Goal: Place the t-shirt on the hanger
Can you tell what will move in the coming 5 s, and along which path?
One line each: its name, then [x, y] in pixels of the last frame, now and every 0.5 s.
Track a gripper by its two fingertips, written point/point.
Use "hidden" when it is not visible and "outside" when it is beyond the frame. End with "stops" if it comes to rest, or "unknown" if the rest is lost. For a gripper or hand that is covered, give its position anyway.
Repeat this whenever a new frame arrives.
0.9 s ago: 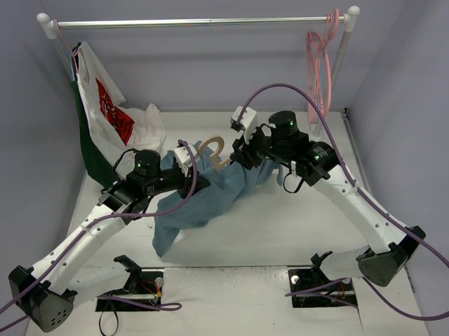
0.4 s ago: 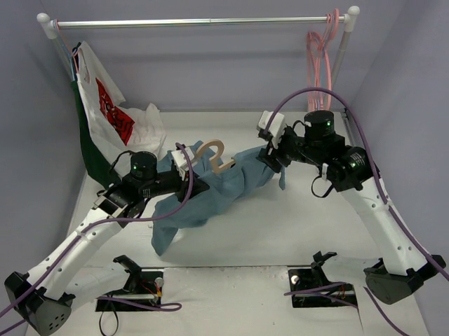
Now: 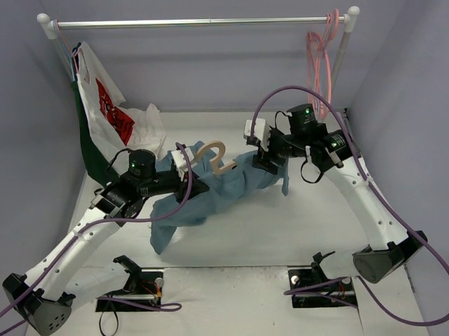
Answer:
blue t-shirt: [209, 187] [213, 188] [212, 185] [222, 155] [230, 112] [223, 131] [217, 116] [214, 114] stops
wooden hanger: [220, 168] [219, 169] [217, 163] [213, 118] [210, 59] [211, 79] [209, 53] stops
robot's left gripper: [208, 185]/[210, 188] [206, 183]/[208, 187] [187, 164]/[195, 176] [135, 135]/[155, 140] [125, 138]/[146, 139] [134, 147]/[154, 146] [135, 159]/[154, 158] [135, 162]/[154, 162] [135, 166]/[154, 166] [127, 177]/[149, 177] [116, 200]/[142, 200]
robot's right gripper: [253, 165]/[256, 145] [254, 169]/[254, 164] [254, 168]/[255, 163] [250, 139]/[251, 135] [256, 80]/[260, 75] [248, 103]/[251, 99] [234, 74]/[238, 72] [228, 69]/[231, 68] [221, 88]/[243, 80] [275, 129]/[307, 120] [299, 173]/[330, 171]

